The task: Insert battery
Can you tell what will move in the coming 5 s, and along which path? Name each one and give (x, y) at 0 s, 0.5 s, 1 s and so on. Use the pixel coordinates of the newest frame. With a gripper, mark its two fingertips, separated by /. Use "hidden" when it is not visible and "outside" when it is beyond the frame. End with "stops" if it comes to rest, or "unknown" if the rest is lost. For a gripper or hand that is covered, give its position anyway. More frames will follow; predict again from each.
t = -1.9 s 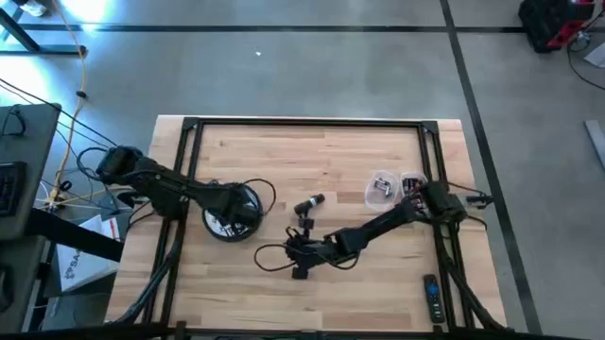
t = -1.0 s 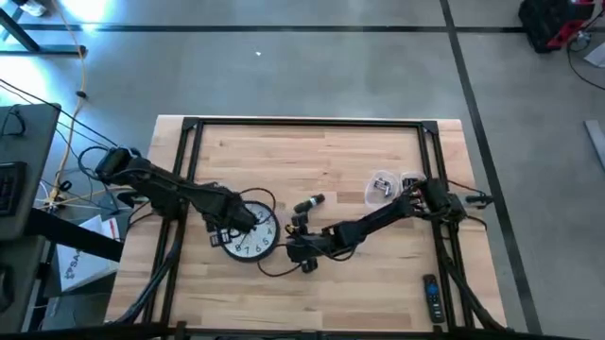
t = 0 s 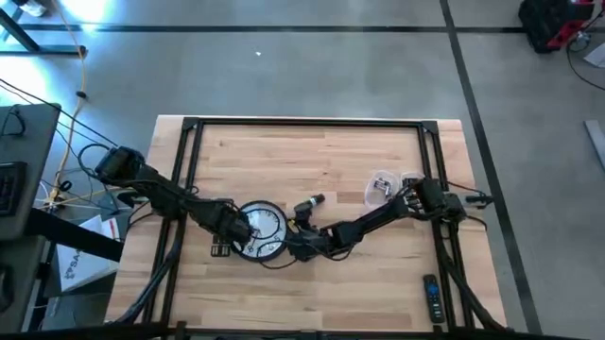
round black wall clock: (259, 231) (260, 237) (261, 242) (260, 238) (261, 233) (263, 231) (265, 232) (261, 239) (259, 229) (261, 190) (255, 194)
left gripper: (241, 247)/(244, 217) (244, 251)/(246, 219) (246, 254)/(249, 222) (247, 252)/(250, 221) (249, 248)/(251, 223) (252, 245)/(254, 230) (253, 244)/(255, 233) (251, 244)/(252, 230) (245, 243)/(244, 223) (228, 237)/(226, 224) (229, 241)/(227, 229)
right gripper: (284, 242)/(285, 224) (282, 243)/(283, 225) (281, 244)/(281, 226) (278, 243)/(282, 226) (276, 242)/(284, 225) (275, 241)/(285, 223) (274, 242)/(284, 224) (270, 247)/(279, 233) (270, 236)/(276, 225) (268, 200)/(270, 191) (266, 202)/(267, 193)

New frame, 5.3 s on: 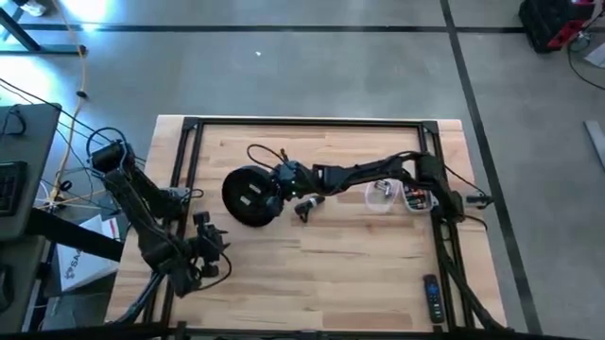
round black wall clock: (251, 196) (253, 194) (250, 202) (246, 202) (241, 200) (240, 202) (240, 208) (242, 212) (246, 212) (238, 217) (239, 217)
left gripper: (230, 244)/(228, 232) (236, 247)/(231, 235) (246, 240)/(230, 226) (249, 236)/(230, 223) (242, 225)/(232, 219) (237, 224)/(231, 220) (236, 227)/(230, 223) (236, 230)/(230, 226) (238, 233)/(232, 230) (238, 225)/(230, 220) (239, 228)/(231, 223)
right gripper: (266, 203)/(265, 195) (267, 196)/(265, 187) (266, 201)/(263, 193) (265, 202)/(261, 192) (263, 203)/(259, 189) (282, 201)/(278, 186) (327, 194)/(324, 183) (364, 191)/(362, 181) (389, 191)/(388, 181) (397, 192)/(395, 182) (406, 193)/(404, 183)

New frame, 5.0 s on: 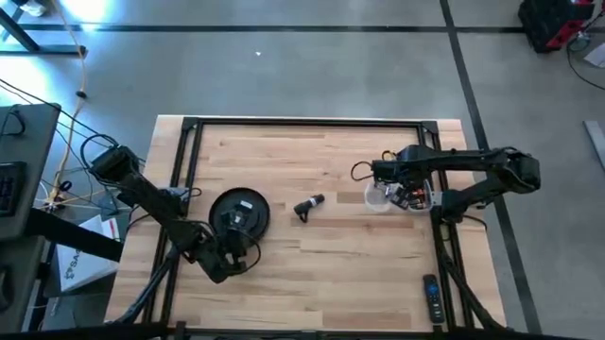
clear tub full of batteries: (416, 193) (416, 193) (404, 192) (389, 193) stops
clear tub with a few batteries: (382, 190) (382, 190) (373, 186) (359, 178) stops
left gripper: (239, 228)/(231, 223) (248, 236)/(238, 229) (259, 239)/(236, 221) (258, 236)/(237, 220) (254, 233)/(237, 222) (250, 232)/(237, 223) (244, 223)/(232, 215) (237, 213)/(224, 204) (237, 216)/(228, 204) (245, 222)/(242, 209) (265, 223)/(264, 213)
right gripper: (406, 193)/(404, 183) (408, 195)/(406, 186) (396, 194)/(394, 185) (383, 194)/(380, 186) (382, 195)/(379, 187) (381, 195)/(378, 188) (375, 193)/(373, 188) (349, 191)/(348, 187) (312, 205)/(311, 200) (299, 211)/(299, 206) (289, 215)/(289, 210)

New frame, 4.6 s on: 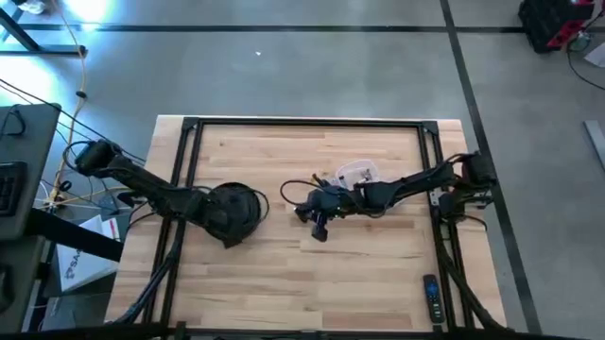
round black wall clock: (231, 212) (231, 212) (231, 212) (231, 212) (231, 212) (231, 212) (231, 212) (237, 210) (255, 207) (262, 207) (263, 205)
AA battery: hidden (284, 213) (282, 214) (282, 211) (280, 208) (273, 206) (266, 205) hidden hidden hidden hidden
left gripper: (248, 224)/(245, 210) (270, 223)/(268, 214) (281, 219)/(282, 211) (286, 214)/(286, 206) (281, 210)/(281, 203) (265, 208)/(265, 202) (243, 209)/(244, 202) (240, 211)/(241, 201) (249, 209)/(251, 200) (259, 208)/(261, 199) (263, 205)/(264, 197)
right gripper: (298, 212)/(298, 207) (287, 215)/(287, 211) (283, 217)/(283, 212) (283, 213)/(283, 208) (283, 209)/(283, 199) (276, 210)/(276, 196) (256, 213)/(257, 201) (248, 211)/(248, 201) (263, 208)/(262, 198) (278, 214)/(276, 200) (284, 218)/(283, 205)

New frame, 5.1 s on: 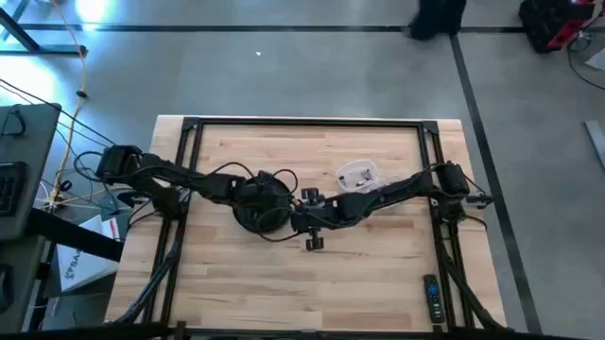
round black wall clock: (263, 205) (259, 205) (257, 204) (256, 204) (255, 204) (255, 206) (262, 219) stops
AA battery: hidden hidden hidden hidden (259, 196) (261, 198) (268, 211) (269, 215) (268, 215) hidden hidden
left gripper: (264, 204)/(265, 196) (260, 203)/(261, 195) (258, 201)/(259, 195) (255, 201)/(257, 195) (251, 200)/(254, 193) (244, 206)/(250, 193) (244, 215)/(251, 200) stops
right gripper: (285, 218)/(284, 206) (284, 218)/(283, 206) (283, 218)/(283, 205) (282, 216)/(282, 203) (276, 207)/(278, 194) (271, 206)/(273, 195) (274, 208)/(276, 200) (270, 215)/(271, 209) (268, 218)/(269, 212) (269, 215)/(270, 209) (269, 213)/(270, 208)

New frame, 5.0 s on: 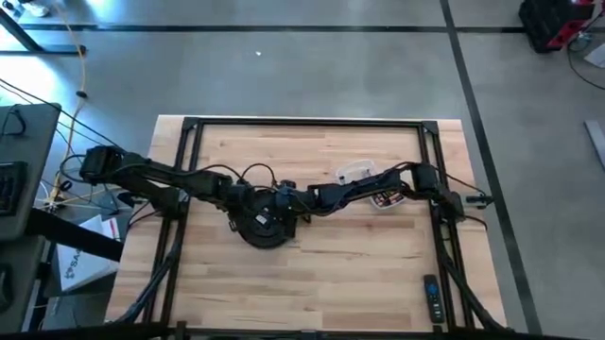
left gripper: (246, 215)/(252, 201) (246, 215)/(252, 201) (239, 217)/(245, 203) (253, 248)/(248, 230) (261, 253)/(254, 236) (263, 252)/(255, 237) (259, 247)/(254, 238) (259, 242)/(254, 233) (253, 238)/(250, 228) (245, 235)/(244, 223) (238, 232)/(238, 217)
right gripper: (269, 213)/(270, 208) (268, 215)/(268, 210) (268, 224)/(268, 218) (272, 269)/(272, 251) (270, 286)/(273, 263) (270, 286)/(274, 261) (270, 268)/(278, 250) (269, 251)/(280, 235) (267, 242)/(278, 228) (265, 236)/(275, 222) (263, 229)/(273, 216)

